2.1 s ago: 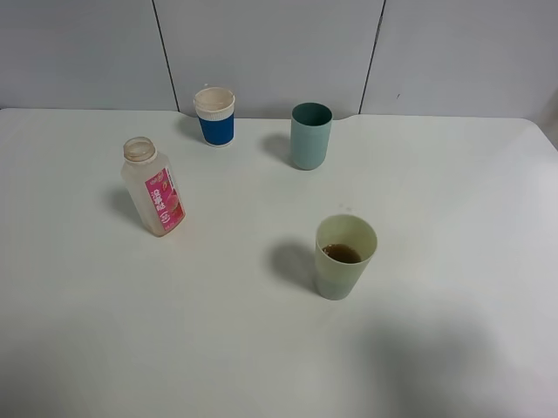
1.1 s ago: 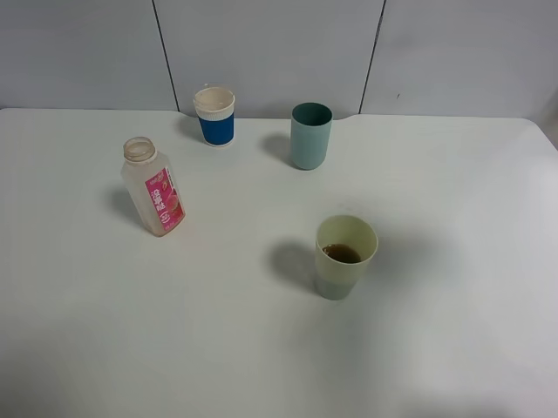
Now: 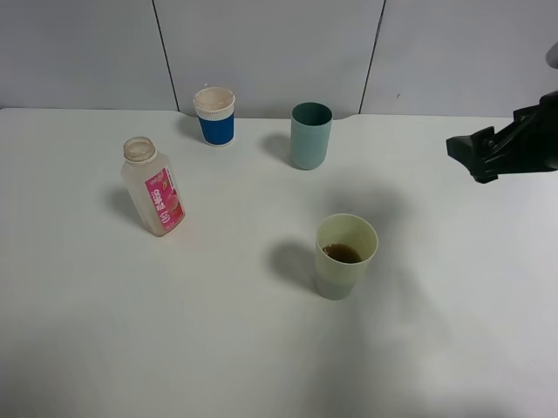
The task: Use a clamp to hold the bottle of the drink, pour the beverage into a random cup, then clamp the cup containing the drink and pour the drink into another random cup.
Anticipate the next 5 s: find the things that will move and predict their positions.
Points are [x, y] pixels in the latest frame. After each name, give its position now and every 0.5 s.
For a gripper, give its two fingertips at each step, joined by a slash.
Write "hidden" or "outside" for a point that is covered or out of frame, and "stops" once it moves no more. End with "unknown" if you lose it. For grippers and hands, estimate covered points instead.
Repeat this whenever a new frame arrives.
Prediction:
pale green cup: [344, 256] [344, 256] [344, 256] [344, 256] [344, 256] [344, 256] [338, 252] [332, 248] stops
black robot gripper: [447, 148]/[451, 139] [428, 166]/[463, 138] [409, 197]/[453, 160] [392, 228]/[430, 185] [383, 278]/[412, 225] [383, 313]/[401, 255] [371, 292]/[394, 239] [346, 275]/[376, 227] [330, 287]/[354, 239] [324, 281]/[347, 232] [320, 283]/[343, 232]

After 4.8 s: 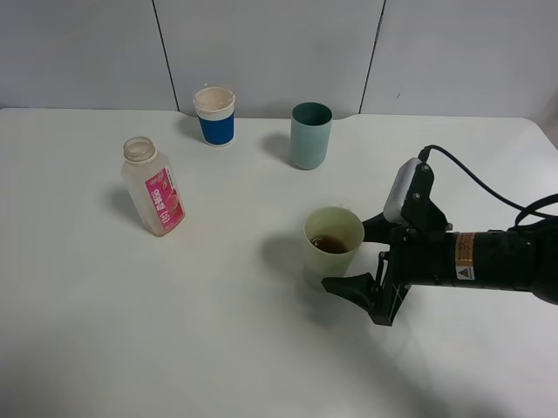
pale green cup: [331, 247] [331, 247] [330, 247] [329, 249] [346, 230] [370, 204] [393, 177] [410, 167] [428, 142] [432, 111] [414, 93]
black robot gripper: [323, 282]/[345, 232] [317, 285]/[340, 234] [312, 284]/[334, 236] [310, 278]/[330, 239] [325, 255]/[347, 220] [345, 223]/[370, 195] [365, 191]/[394, 170] [381, 176]/[410, 159] [401, 151]/[427, 134] [406, 120]/[428, 102] [389, 106]/[408, 86]

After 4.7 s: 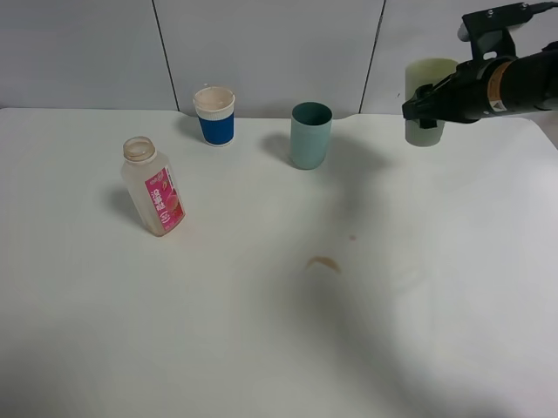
pale green cup: [429, 101] [405, 88] [381, 76] [364, 67] [360, 65] [360, 64] [360, 64] [359, 68] [358, 73] [359, 71] [359, 64]
black robot gripper: [403, 109]/[424, 91] [381, 105]/[399, 83] [359, 101]/[373, 76] [342, 99]/[355, 72] [335, 100]/[349, 71] [331, 101]/[345, 70] [332, 105]/[345, 72] [332, 114]/[342, 78] [328, 124]/[339, 85] stops

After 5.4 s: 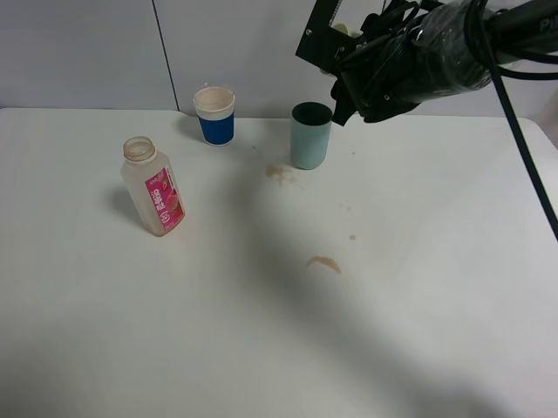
pale green cup: [359, 59] [361, 57] [364, 56] [365, 56] [366, 56] [366, 56] [366, 57] [367, 57] [365, 51] [362, 39] [358, 27]
black robot gripper: [334, 120]/[341, 79] [340, 120]/[345, 77] [346, 119]/[350, 76] [351, 120]/[353, 76] [355, 121]/[356, 76] [359, 122]/[358, 76] [361, 122]/[359, 76] [363, 121]/[360, 76] [354, 107]/[357, 64] [338, 81]/[349, 43] [321, 56]/[341, 22]

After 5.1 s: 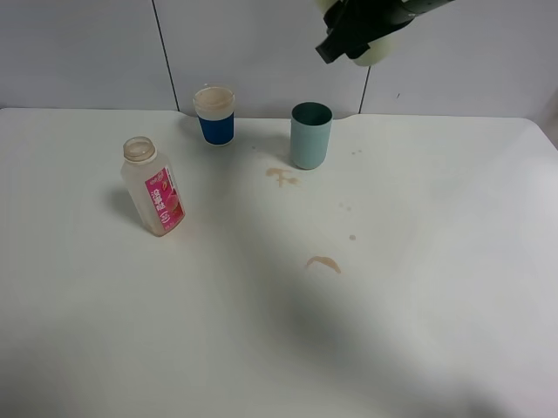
pale green cup: [357, 24] [311, 61] [265, 97] [248, 138] [252, 172] [254, 175] [255, 184] stops
black robot gripper: [317, 50]/[339, 17] [279, 84]/[305, 57] [240, 119]/[271, 97] [227, 157]/[260, 139] [231, 189]/[265, 172] [234, 191]/[268, 173] [236, 197]/[271, 177] [235, 181]/[272, 163] [234, 165]/[272, 149] [234, 152]/[273, 138] outside

